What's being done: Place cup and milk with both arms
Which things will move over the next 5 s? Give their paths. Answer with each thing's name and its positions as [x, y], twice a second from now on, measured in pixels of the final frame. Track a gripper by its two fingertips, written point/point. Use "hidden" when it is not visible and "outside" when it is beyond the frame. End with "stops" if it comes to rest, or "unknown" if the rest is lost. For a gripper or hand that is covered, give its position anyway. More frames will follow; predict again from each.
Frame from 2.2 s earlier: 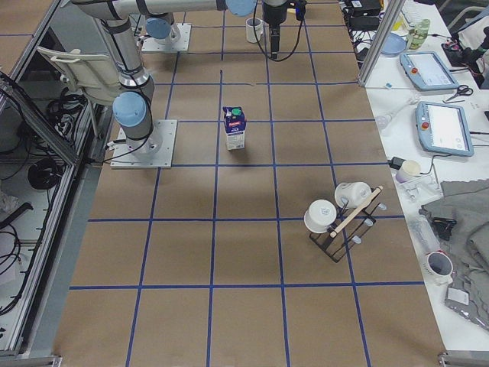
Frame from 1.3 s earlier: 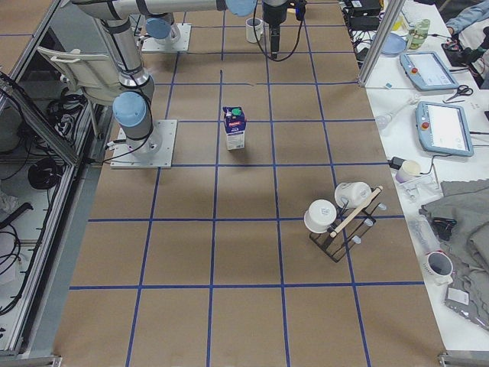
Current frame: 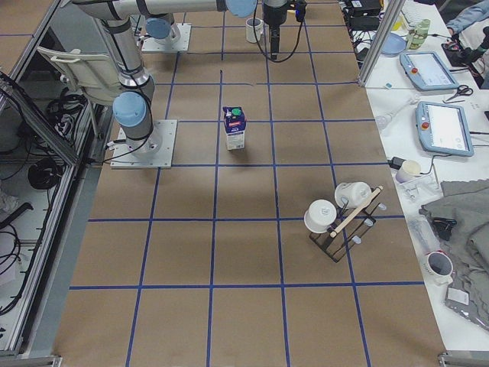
white cup: [254, 31] [254, 31] [254, 31] [254, 31] [254, 31] [254, 31] [254, 31] [255, 31] [256, 31] [270, 29] [286, 26]
robot's left gripper: outside outside outside outside [246, 3]/[252, 12] [245, 11]/[251, 19] [244, 15]/[251, 24] [245, 20]/[249, 25] [249, 21]/[250, 22] [264, 14]/[265, 14] [277, 20]/[278, 21]

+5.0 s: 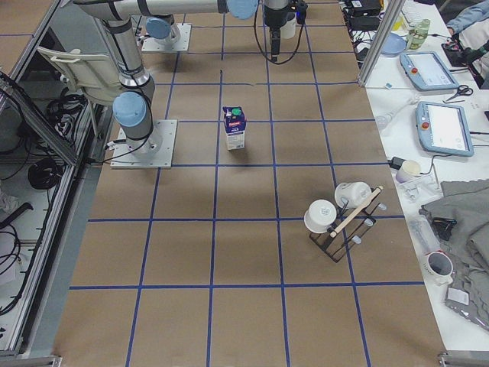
white cup: [287, 26] [289, 52] [290, 63] [290, 71] stops
blue and white milk carton: [235, 128] [235, 128] [235, 128] [235, 128] [235, 128] [235, 128] [235, 128] [240, 126] [249, 123] [261, 114] [277, 96]
robot's left gripper: [277, 22]/[278, 22] [278, 45]/[279, 45] [278, 61]/[279, 61] [280, 65]/[281, 65] [277, 58]/[291, 59] [283, 30]/[299, 33] outside/[293, 3] outside outside outside outside
robot's right gripper: [274, 46]/[274, 61] [274, 46]/[274, 61] [274, 46]/[274, 61] [274, 47]/[274, 62] [270, 64]/[272, 79] [255, 91]/[259, 108] [234, 106]/[238, 121] [230, 112]/[233, 122] [236, 111]/[238, 118] [263, 98]/[265, 104] [287, 79]/[289, 84]

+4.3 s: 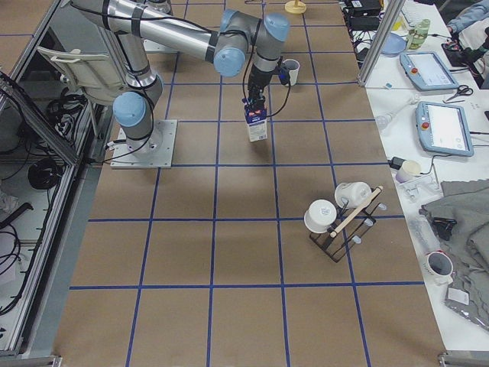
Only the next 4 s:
blue and white milk carton: [256, 120] [272, 101] [287, 83] [284, 80] [288, 81] stops
robot's right gripper: [252, 103]/[254, 109] [285, 83]/[287, 89] [282, 69]/[283, 74] [280, 64]/[280, 69] [281, 64]/[282, 71] [288, 54]/[289, 67] [292, 47]/[291, 62] [276, 45]/[275, 60] [268, 44]/[266, 59]

